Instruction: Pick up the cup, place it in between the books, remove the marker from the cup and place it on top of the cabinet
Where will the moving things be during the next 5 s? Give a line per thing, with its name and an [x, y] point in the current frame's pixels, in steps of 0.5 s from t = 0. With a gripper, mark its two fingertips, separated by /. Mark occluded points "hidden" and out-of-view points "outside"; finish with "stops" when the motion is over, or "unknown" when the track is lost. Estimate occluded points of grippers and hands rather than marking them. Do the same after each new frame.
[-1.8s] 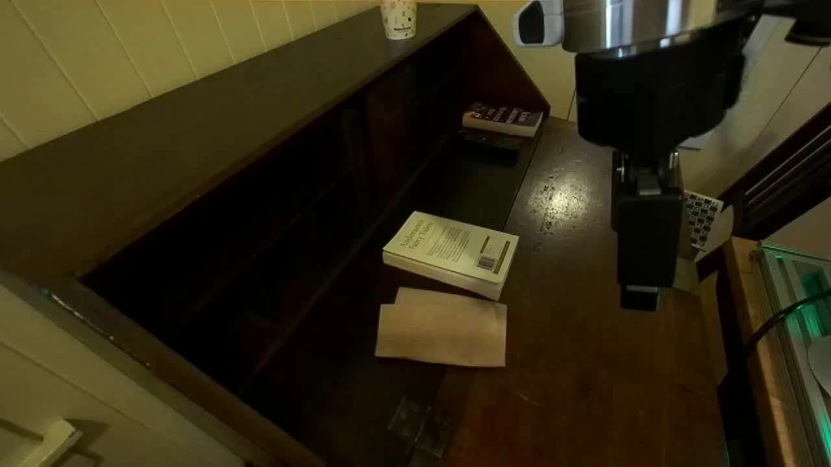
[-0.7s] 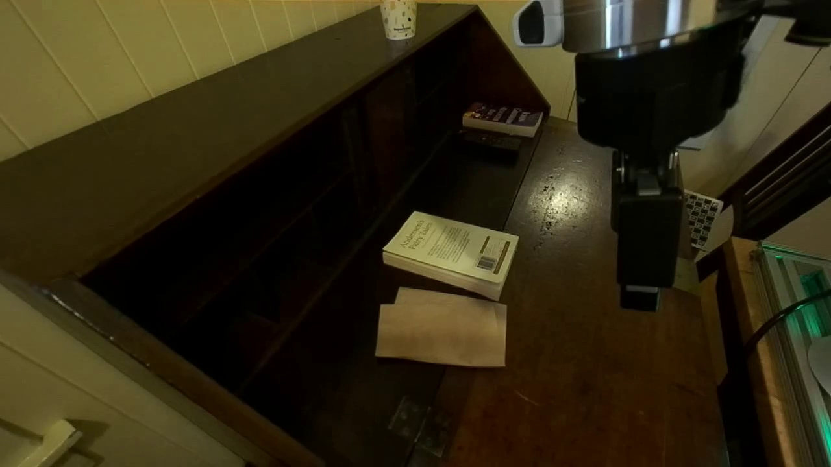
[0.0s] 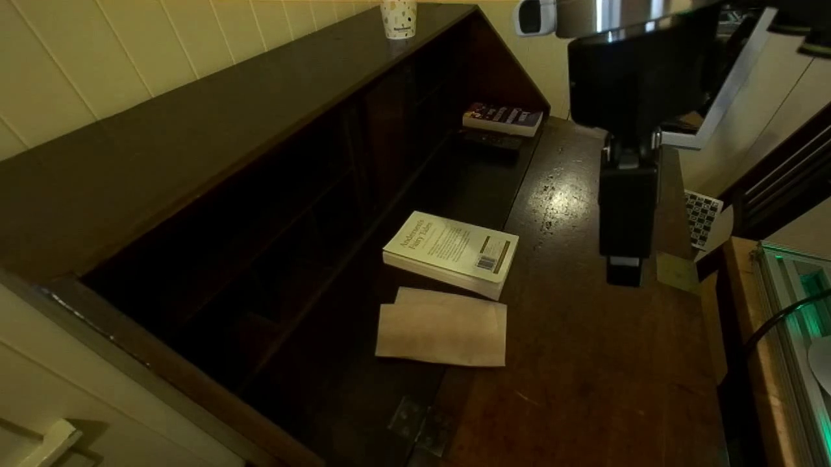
gripper: [626, 219]/[621, 281] [595, 154]/[572, 192] [555, 60]/[525, 90] [541, 13]/[506, 36] [541, 14]/[506, 37] outside outside outside outside outside outside

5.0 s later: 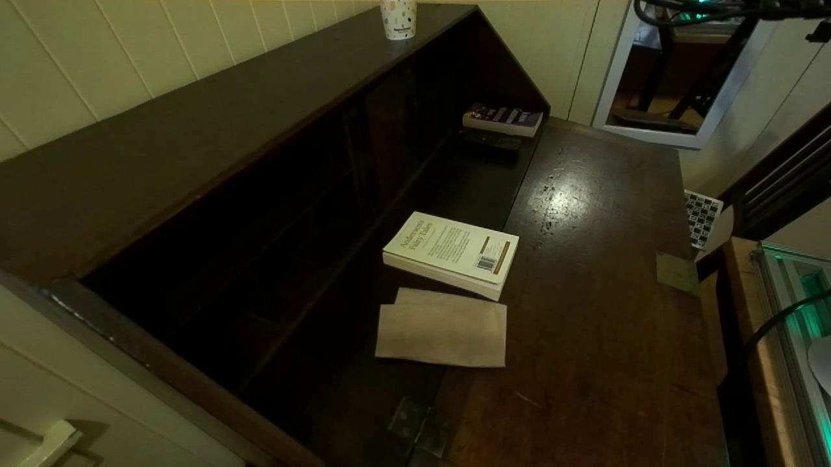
white patterned paper cup: [397, 10] [397, 10] [397, 10] [398, 10] [400, 10] [400, 10] [402, 10] [447, 8] [487, 31] [491, 54] [496, 78]
gripper: outside outside outside outside outside outside outside outside [497, 13]/[497, 13] [507, 59]/[506, 59] [507, 63]/[507, 64]

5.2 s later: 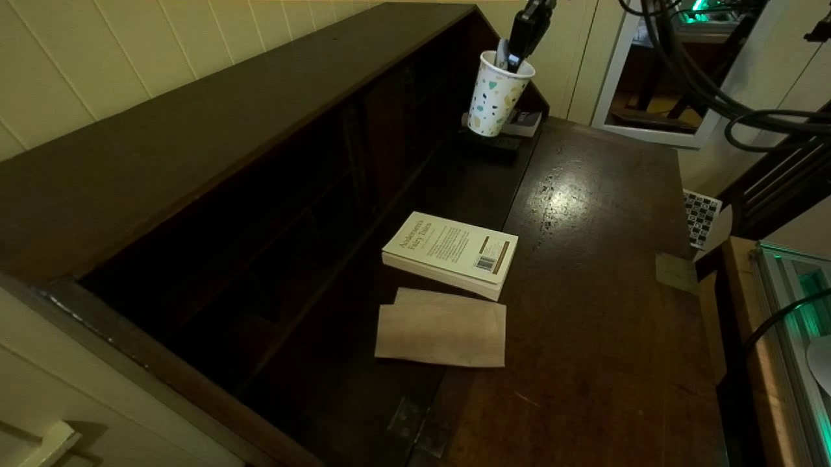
white patterned paper cup: [499, 93] [503, 137] [514, 161] [511, 163] [503, 162] stops
grey marker with black cap: [499, 80] [502, 125] [513, 150] [509, 154] [503, 153] stops
gripper: [508, 79]/[508, 79] [511, 122]/[511, 122] [520, 143]/[520, 143] [518, 146]/[518, 147] [511, 144]/[511, 144] [510, 141]/[504, 146] [515, 126]/[499, 138] [517, 106]/[498, 118] [513, 101]/[488, 111] [505, 106]/[477, 115] [502, 115]/[470, 123]

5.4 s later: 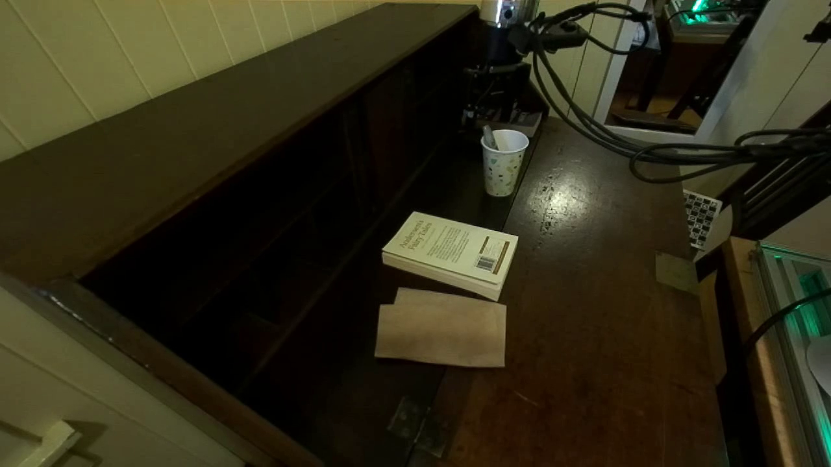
grey marker with black cap: [499, 156] [499, 156] [499, 156] [499, 156] [499, 156] [498, 157] [497, 158] [495, 150] [490, 137] [486, 119] [481, 95]
gripper: [503, 119]/[471, 127] [500, 124]/[474, 129] [498, 126]/[474, 131] [499, 128]/[475, 133] [500, 128]/[476, 132] [493, 131]/[484, 133] [493, 131]/[484, 132] [493, 129]/[484, 131] [489, 116]/[481, 118] [486, 92]/[478, 93] [483, 68]/[475, 70]

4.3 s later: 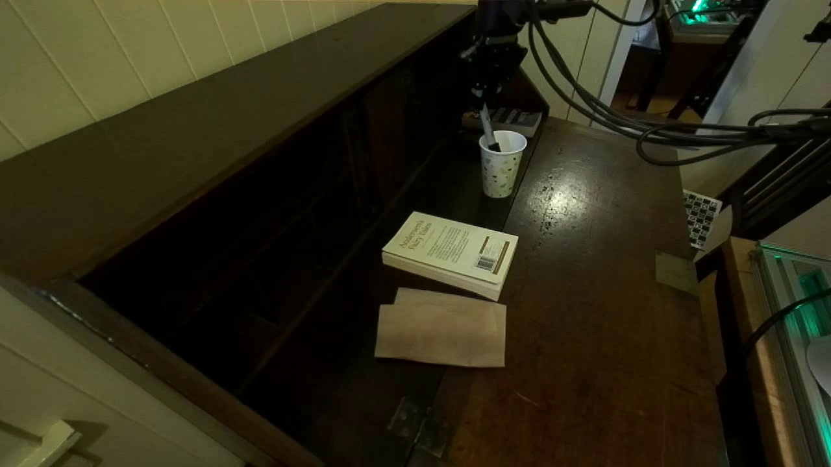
grey marker with black cap: [488, 130] [483, 106] [478, 83] [474, 58] [470, 32] [458, 13] [441, 4] [434, 0] [420, 1] [399, 10] [384, 29]
gripper: [488, 104]/[479, 106] [485, 78]/[477, 80] [481, 54]/[473, 56] [476, 22]/[468, 23] outside outside outside outside outside outside outside

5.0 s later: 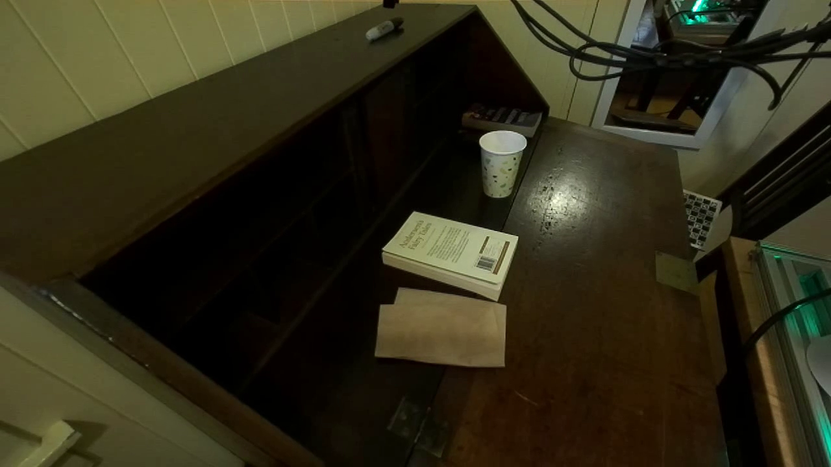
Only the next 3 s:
gripper: outside outside outside outside outside [522, 27]/[501, 39] [533, 66]/[514, 79]

